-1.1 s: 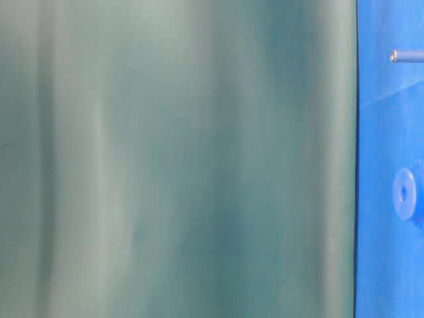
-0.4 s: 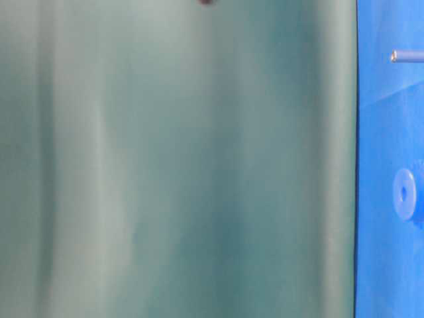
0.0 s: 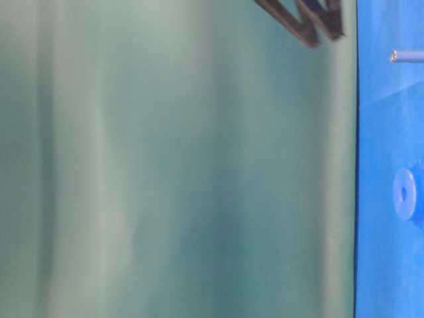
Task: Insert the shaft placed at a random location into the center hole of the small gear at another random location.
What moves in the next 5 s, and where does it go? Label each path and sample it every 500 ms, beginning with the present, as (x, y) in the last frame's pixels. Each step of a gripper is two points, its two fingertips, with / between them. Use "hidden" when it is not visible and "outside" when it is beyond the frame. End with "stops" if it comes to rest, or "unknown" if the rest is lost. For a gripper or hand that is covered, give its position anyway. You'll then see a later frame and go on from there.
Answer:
light blue shaft with metal tip: (419, 56) (419, 56) (415, 56) (388, 55) (345, 80) (342, 148) (347, 193) (381, 195) (405, 195) (411, 195) (420, 196)
black robot gripper: (339, 37)/(315, 45) (412, 63)/(385, 60) (408, 64)/(394, 63) (380, 64)/(374, 64) (336, 89)/(331, 90) (333, 158)/(329, 157) (338, 203)/(333, 203) (371, 206)/(366, 205) (394, 206)/(389, 206) (401, 207)/(396, 207) (368, 205)/(359, 202)

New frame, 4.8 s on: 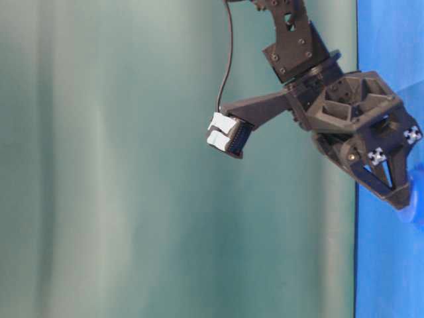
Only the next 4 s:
black robot gripper: (405, 206)/(395, 202) (317, 203)/(310, 202) (267, 186)/(262, 186) (269, 118)/(263, 121) (248, 34)/(240, 45) (243, 15)/(235, 30) stops

